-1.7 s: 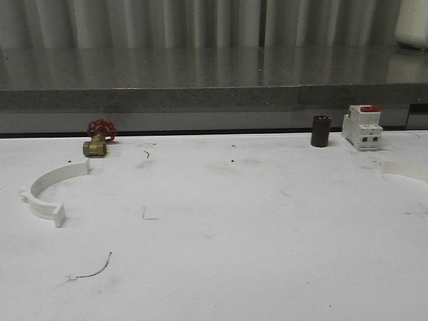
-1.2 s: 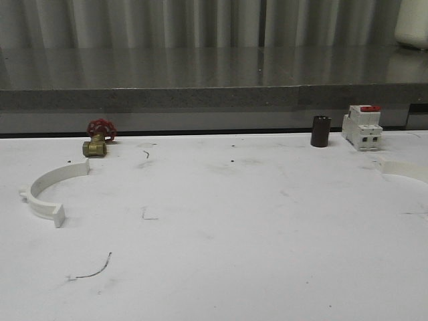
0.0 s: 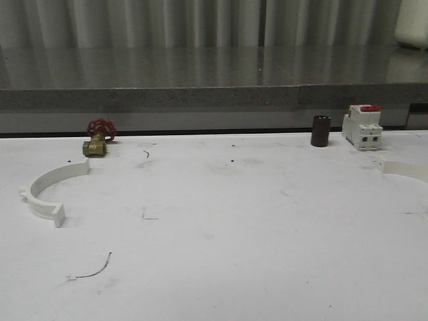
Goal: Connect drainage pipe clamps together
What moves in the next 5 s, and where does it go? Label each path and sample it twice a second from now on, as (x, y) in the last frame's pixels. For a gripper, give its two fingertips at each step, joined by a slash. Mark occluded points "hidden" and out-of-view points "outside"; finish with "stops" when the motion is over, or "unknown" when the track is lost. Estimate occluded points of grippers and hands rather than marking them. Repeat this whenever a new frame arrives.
white half-ring pipe clamp: (53, 192) (53, 192) (53, 192) (54, 192) (58, 191) (62, 190) (65, 191) (95, 175) (168, 164) (212, 189) (211, 190)
robot's left gripper: outside outside outside outside/(38, 165) (18, 185)/(61, 187) (30, 192)/(53, 193) (36, 192)/(48, 192) (51, 167)/(62, 168) (154, 155)/(165, 156) (187, 186)/(198, 187) (184, 189)/(198, 189)

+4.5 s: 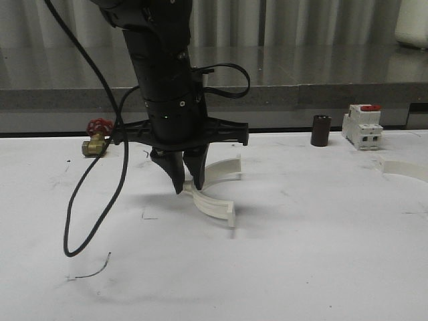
white half-ring pipe clamp: (212, 189) (211, 190) (213, 201) stops
robot's left gripper: (187, 186)/(198, 187) (184, 189)/(198, 189) (178, 170)/(202, 171) (112, 30)/(136, 34) outside outside stops

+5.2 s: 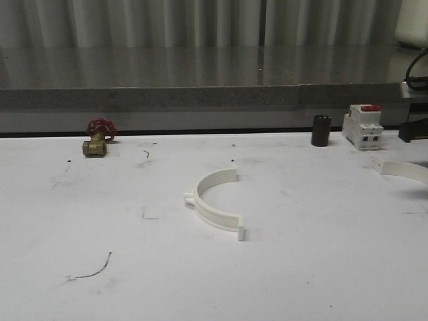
white half-ring pipe clamp: (408, 174) (398, 156) (347, 169) (296, 182) (272, 185) (269, 186) (269, 198) (265, 198) (265, 201) stops
robot's right gripper: outside (425, 160)/outside (311, 132)/(330, 134) (294, 173)/(312, 175) (286, 184)/(303, 186) (284, 183)/(301, 185) (284, 199)/(301, 201) (279, 198)/(295, 201) (273, 194)/(299, 198) (317, 54)/(345, 54) outside

